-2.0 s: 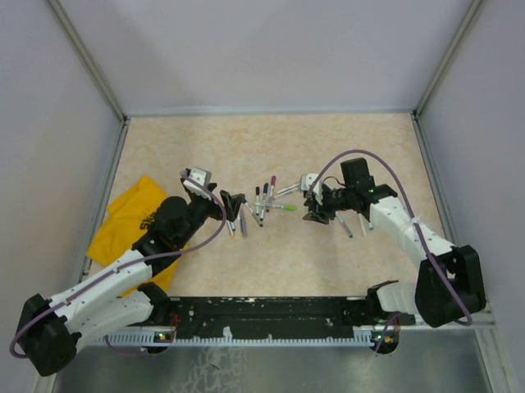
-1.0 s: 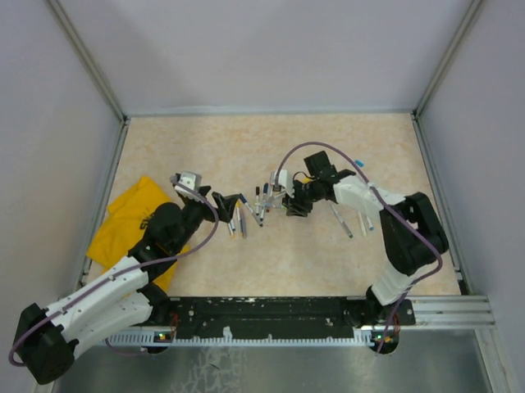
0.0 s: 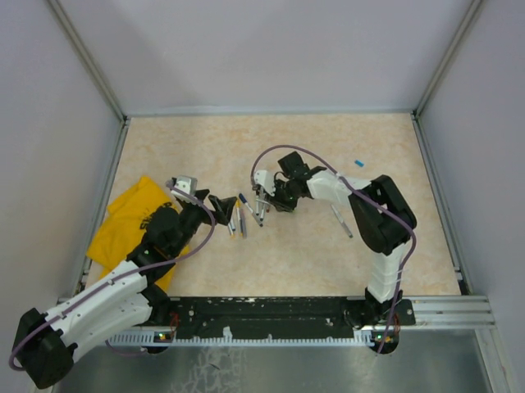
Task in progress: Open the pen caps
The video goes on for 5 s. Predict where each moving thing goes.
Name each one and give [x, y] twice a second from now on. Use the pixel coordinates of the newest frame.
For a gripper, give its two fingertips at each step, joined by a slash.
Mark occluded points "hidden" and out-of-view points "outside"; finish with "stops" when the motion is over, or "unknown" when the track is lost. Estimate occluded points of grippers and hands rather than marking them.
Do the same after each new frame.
white pen body with light green tip: [274, 206] [276, 210] [287, 206] [294, 200] [295, 198] [295, 196] [294, 194] [294, 194] [294, 194] [292, 196] [283, 201]
light green pen cap: hidden [294, 214] [304, 216] [306, 216] [306, 215] [305, 214] [304, 213] [303, 212] [302, 211] [297, 213] [284, 219]
robot's left gripper: [209, 190]/[234, 196] [211, 191]/[235, 199] [236, 202]/[250, 217] [260, 222]/[270, 238] [267, 227]/[276, 243] [271, 229]/[282, 243] [277, 226]/[289, 237] [288, 224]/[299, 230] [298, 212]/[308, 216] [307, 210]/[307, 210] [284, 217]/[284, 217]
robot's right gripper: [277, 211]/[278, 206] [280, 214]/[280, 213] [298, 205]/[298, 204] [296, 204]/[296, 203] [296, 201]/[297, 200] [295, 201]/[295, 200] [295, 200]/[295, 199] [294, 200]/[294, 199] [293, 200]/[294, 200] [293, 200]/[294, 199] [299, 208]/[303, 196]

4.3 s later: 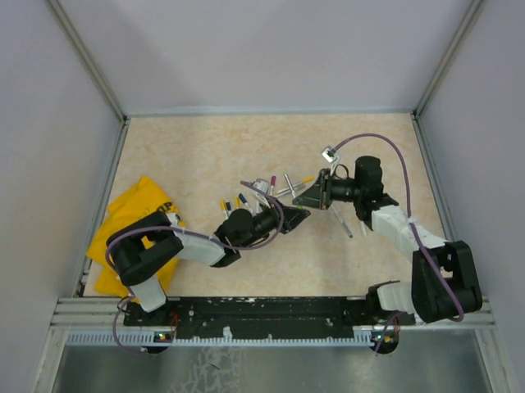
white pen body with light green tip: [294, 194] [286, 200] [278, 205] [271, 210] [273, 214] [275, 218] [276, 221] [277, 221] [279, 224] [290, 230] [293, 220]
light green pen cap: [302, 210] [289, 217] [276, 223] [265, 228] hidden hidden hidden hidden hidden [275, 238] [278, 222]
robot's left gripper: [307, 210]/[309, 211] [293, 216]/[293, 216] [269, 226]/[269, 226] [268, 235]/[268, 235] [271, 239]/[271, 239] [274, 243]/[274, 243] [275, 246]/[275, 246] [275, 247]/[275, 248] [275, 247]/[275, 249] [270, 236]/[275, 247] [254, 215]/[264, 235]
robot's right gripper: [294, 200]/[294, 200] [295, 208]/[300, 200] [307, 222]/[309, 199] [309, 224]/[302, 202] [300, 227]/[289, 212] [291, 226]/[281, 215] [286, 220]/[280, 213] [285, 219]/[282, 215] [286, 221]/[283, 218] [298, 225]/[297, 223] [313, 219]/[313, 217]

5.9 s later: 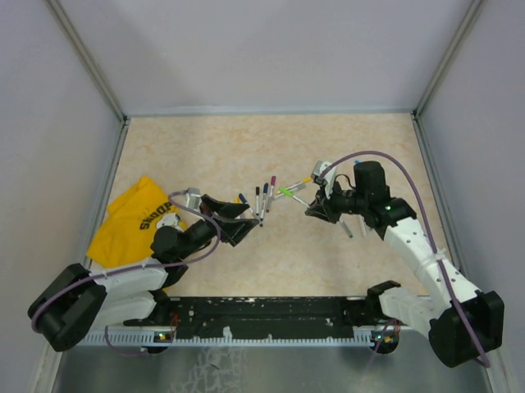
white pen body with light green tip: [299, 200] [299, 199] [300, 199] [300, 199] [302, 199] [305, 203] [299, 204] [305, 206] [324, 210] [331, 217] [334, 223]
light green pen cap: [285, 192] [286, 190] [286, 189] [286, 188] [287, 189] [291, 192] [271, 182] [245, 167] [239, 184] [232, 202] [232, 202]
robot's left gripper: [249, 205]/[257, 218] [251, 207]/[261, 218] [255, 210]/[267, 218] [272, 198]/[285, 200] [285, 186]/[292, 185] [292, 186]/[292, 186] [274, 179]/[274, 179] [240, 159]/[240, 159] [234, 183]/[234, 183] [232, 198]/[232, 198] [232, 198]/[232, 198]
robot's right gripper: [307, 210]/[307, 208] [307, 210]/[308, 208] [306, 209]/[307, 208] [306, 209]/[307, 208] [307, 210]/[307, 209] [307, 212]/[308, 210] [298, 206]/[299, 204] [310, 213]/[311, 211] [334, 222]/[335, 221] [337, 225]/[339, 224] [339, 232]/[341, 231]

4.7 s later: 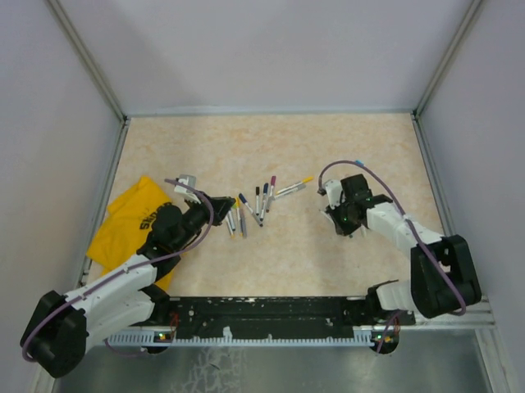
light green pen cap: [232, 202] [232, 202] [233, 203] [235, 206] [241, 213] [251, 221] [275, 228] [302, 221] [321, 196] stops
robot's left gripper: [232, 198]/[232, 198] [232, 198]/[232, 198] [232, 199]/[232, 199] [235, 202]/[235, 202] [242, 208]/[242, 208] [253, 216]/[253, 216] [279, 223]/[279, 223] [309, 216]/[309, 216] [324, 195]/[324, 195] [313, 188]/[320, 190] [291, 168]/[305, 179]
robot's right gripper: [339, 231]/[341, 230] [339, 232]/[341, 231] [340, 234]/[344, 232] [340, 234]/[344, 231] [340, 229]/[345, 226] [339, 222]/[345, 218] [330, 202]/[338, 196] [338, 191]/[346, 186] [347, 183]/[357, 180] stops

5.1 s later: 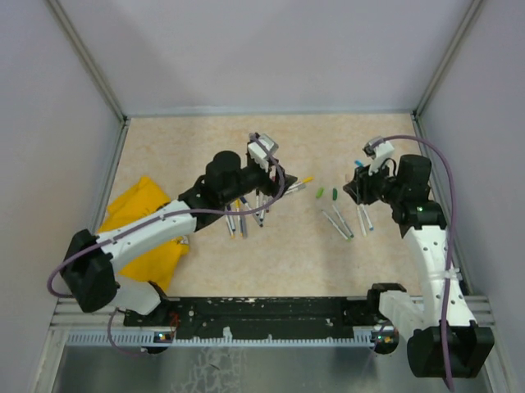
robot's left gripper: [278, 160]/[295, 176] [256, 164]/[276, 184] [259, 184]/[274, 203] [258, 193]/[271, 211] [265, 191]/[275, 207] [266, 194]/[275, 208] [268, 195]/[275, 207] [277, 190]/[281, 197] [283, 192]/[284, 196] stops
robot's right gripper: [345, 186]/[353, 182] [333, 206]/[339, 198] stops

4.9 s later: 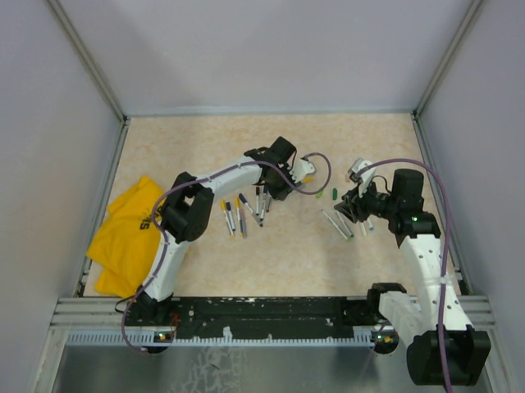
white pen with grey cap: [290, 192] [289, 194] [280, 215] [280, 222] [281, 224] [281, 224] [281, 224] [281, 224] [281, 224] [281, 225] [289, 214]
robot's left gripper: [281, 194]/[284, 199] [281, 198]/[281, 200] [272, 218]/[272, 220] [271, 221]/[275, 232] [256, 199]/[268, 221] [224, 182]/[247, 199] [212, 180]/[236, 191] [196, 180]/[221, 184] [196, 180]/[220, 184] [196, 181]/[220, 184] [202, 181]/[225, 188]
robot's right gripper: [335, 205]/[342, 197] [335, 206]/[342, 198] [335, 206]/[341, 198] [335, 206]/[341, 198] [333, 208]/[339, 199] [314, 222]/[317, 208] [296, 225]/[292, 211] [283, 230]/[279, 219] [281, 233]/[278, 225] [281, 228]/[281, 227] [290, 219]/[290, 217]

